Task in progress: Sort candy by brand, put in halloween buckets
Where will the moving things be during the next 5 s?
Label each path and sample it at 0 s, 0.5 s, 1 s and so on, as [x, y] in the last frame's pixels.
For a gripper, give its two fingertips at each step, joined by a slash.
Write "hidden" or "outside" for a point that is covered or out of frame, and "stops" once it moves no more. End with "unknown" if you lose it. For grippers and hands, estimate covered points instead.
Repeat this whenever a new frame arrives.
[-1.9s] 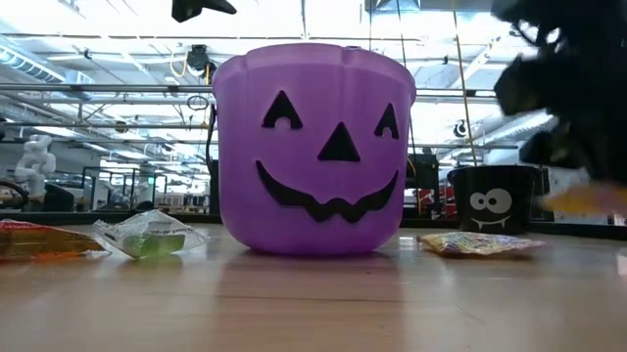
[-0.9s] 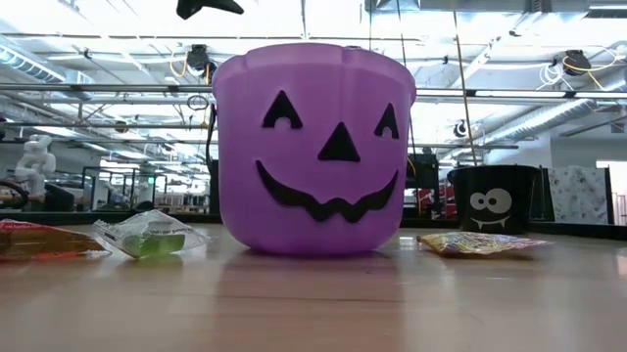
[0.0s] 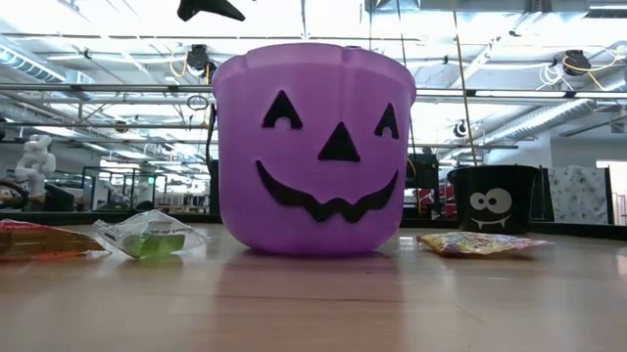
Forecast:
green candy in clear wrapper: [152, 236] [152, 236] [152, 236] [152, 236] [152, 236] [152, 236] [152, 236] [156, 236] [166, 237] stops
robot's left gripper: [243, 18]/outside [251, 31]/[263, 13] [256, 27]/[267, 9] [245, 36]/[258, 15] [178, 54]/[193, 36] [133, 94]/[130, 66] [57, 184]/outside [56, 261]/outside outside outside outside
robot's right gripper: outside outside [418, 14]/[418, 14] [345, 87]/[345, 87] [321, 130]/[329, 139] [363, 42]/[370, 63] [376, 37]/[386, 60] [373, 32]/[382, 56] [368, 27]/[376, 51] [349, 10]/[356, 34] [347, 10]/[353, 32]

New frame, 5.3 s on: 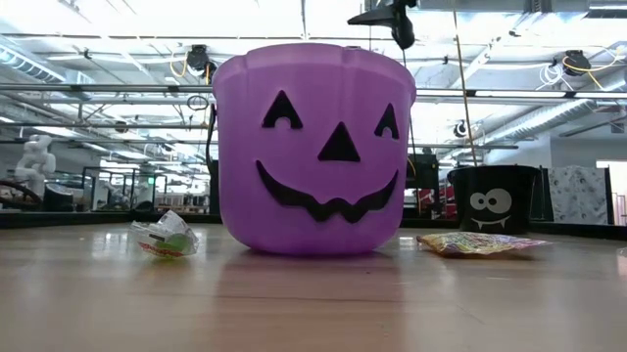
robot's left gripper: outside outside outside outside outside outside [265, 8]/outside [255, 14]/outside [253, 25]/[266, 7] stops
robot's right gripper: outside/[348, 21] outside/[346, 16] outside outside outside outside outside outside [475, 80]/[475, 80] [492, 144]/[494, 144] [453, 74]/[464, 88]

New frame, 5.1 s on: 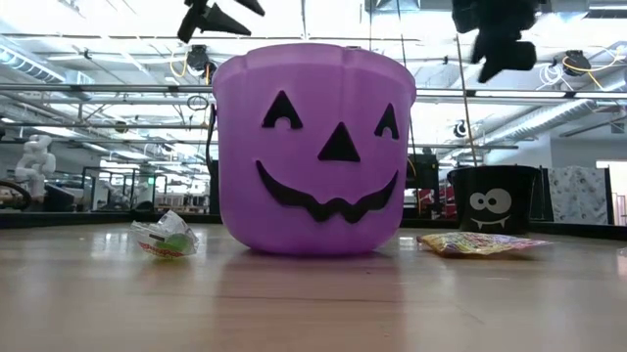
yellow multicolored candy packet: [479, 243] [479, 243] [478, 243] [472, 214] [478, 64] hidden hidden hidden hidden [386, 14] hidden
robot's left gripper: [251, 31]/[264, 12] [248, 42]/[259, 22] [248, 42]/[260, 21] [249, 40]/[260, 19] [249, 41]/[260, 19] [261, 18]/outside [258, 18]/outside [255, 22]/[267, 1] [254, 22]/[266, 3] [195, 77]/[209, 57] [125, 91]/[141, 66]
robot's right gripper: [471, 66]/[478, 83] [505, 115]/[492, 137] [518, 233]/[488, 239] [509, 246]/[503, 247] [518, 122]/[518, 122] outside outside outside outside [377, 63]/[377, 63] [347, 131]/[352, 133]

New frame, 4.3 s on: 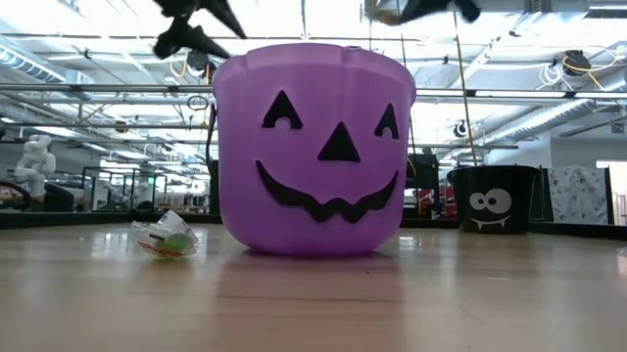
green candy in clear wrapper: [166, 237] [166, 237] [166, 237] [166, 236] [165, 235] [126, 160] hidden hidden hidden hidden hidden
robot's left gripper: [233, 55]/[247, 35] [140, 92]/[155, 71] [130, 90]/[141, 51] [154, 188]/[164, 144] [170, 253]/[187, 238] [133, 233]/[133, 232] outside outside outside outside outside
robot's right gripper: [401, 21]/[401, 21] [349, 125]/[349, 125] [349, 86]/[360, 94] [374, 46]/[380, 59] [395, 51]/[398, 62] [382, 40]/[387, 53] [365, 12]/[371, 30] outside/[364, 15] outside/[360, 3] outside outside/[423, 10]

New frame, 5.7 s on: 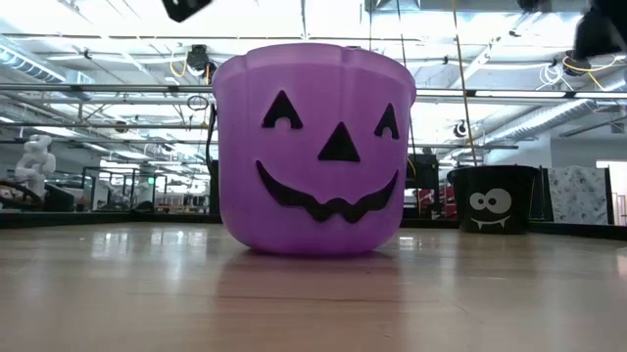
robot's left gripper: outside [265, 1]/outside [284, 22]/outside [287, 10]/outside [288, 13]/outside outside outside outside outside outside outside
robot's right gripper: outside outside outside outside outside outside outside outside outside outside [373, 13]/[374, 22]

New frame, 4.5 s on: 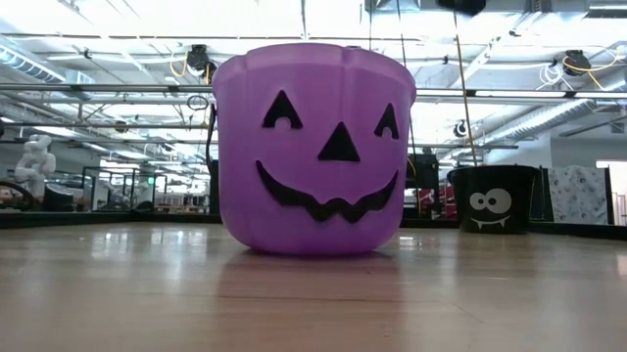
robot's left gripper: outside outside outside [245, 25]/[245, 24] [248, 68]/[249, 67] [219, 94]/[219, 94] [197, 113]/[197, 112] [172, 119]/[171, 118] [175, 104]/[175, 104] [165, 106]/[165, 106] [166, 108]/[166, 108]
robot's right gripper: outside [373, 13]/[374, 22] outside [380, 36]/[379, 37] [367, 63]/[367, 63] [416, 96]/[416, 96] [464, 131]/[464, 131] [479, 140]/[479, 140] [485, 120]/[485, 120] [497, 84]/[497, 84] [487, 89]/[487, 89]

